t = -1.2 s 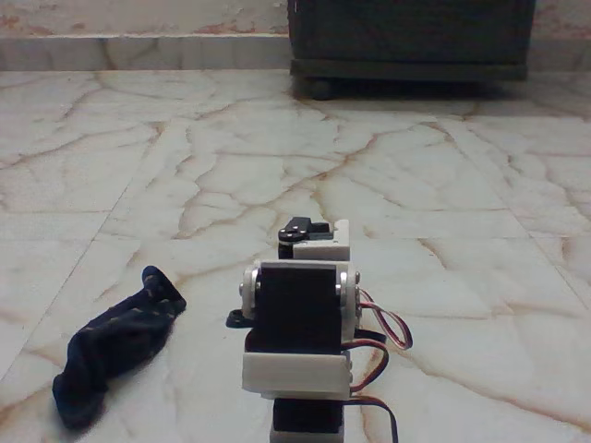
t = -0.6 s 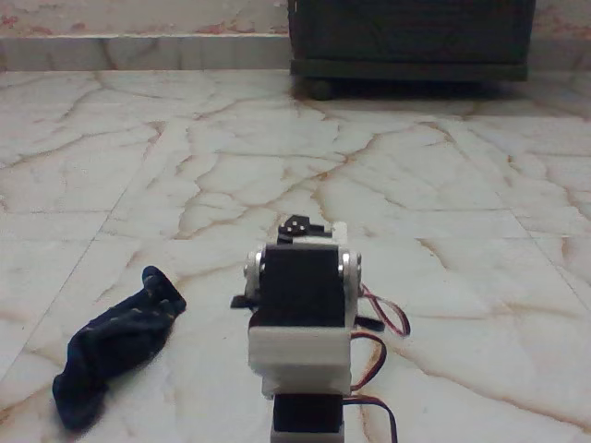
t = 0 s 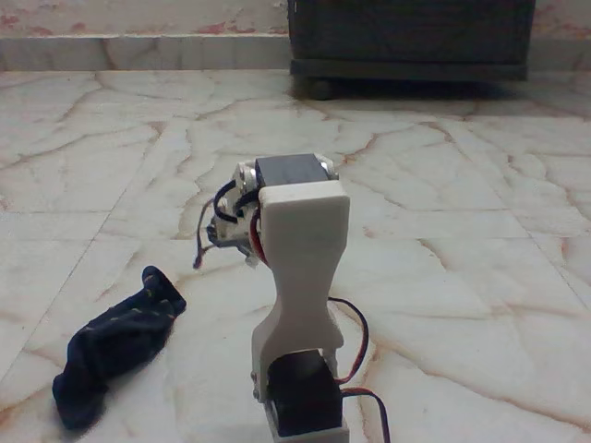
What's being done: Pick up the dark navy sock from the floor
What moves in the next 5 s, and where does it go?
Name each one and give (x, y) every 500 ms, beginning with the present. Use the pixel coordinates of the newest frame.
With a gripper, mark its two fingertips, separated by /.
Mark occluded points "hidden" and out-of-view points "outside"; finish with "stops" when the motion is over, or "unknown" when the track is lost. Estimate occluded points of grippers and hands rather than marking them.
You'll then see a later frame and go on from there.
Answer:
dark navy sock: (115, 345) (115, 345) (115, 345) (114, 348) (113, 353) (165, 341) (227, 319) (289, 298) (322, 283) (337, 266) (327, 228)
gripper: (252, 273)/(250, 271) (190, 329)/(183, 323) (127, 358)/(121, 351) (127, 404)/(122, 398) (123, 409)/(123, 409) (169, 350)/(169, 350) (235, 311)/(235, 311) (295, 287)/(295, 287) (333, 289)/(333, 288) (343, 278)/(343, 278) (317, 247)/(317, 247)

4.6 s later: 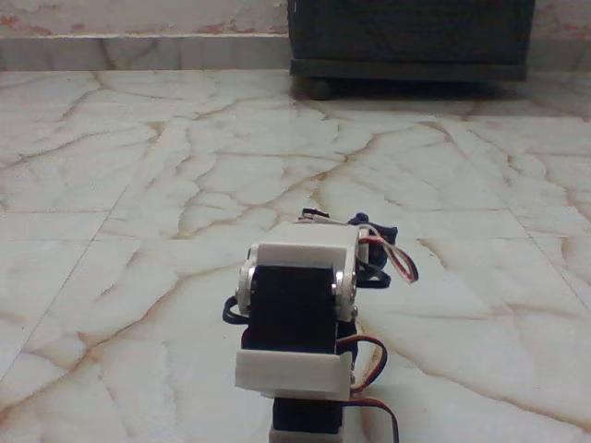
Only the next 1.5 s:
dark navy sock: (339, 263) (324, 219) (328, 221) (321, 226)
gripper: (342, 275)/(342, 275) (317, 235)/(317, 234) (325, 233)/(325, 233) (321, 240)/(321, 240)

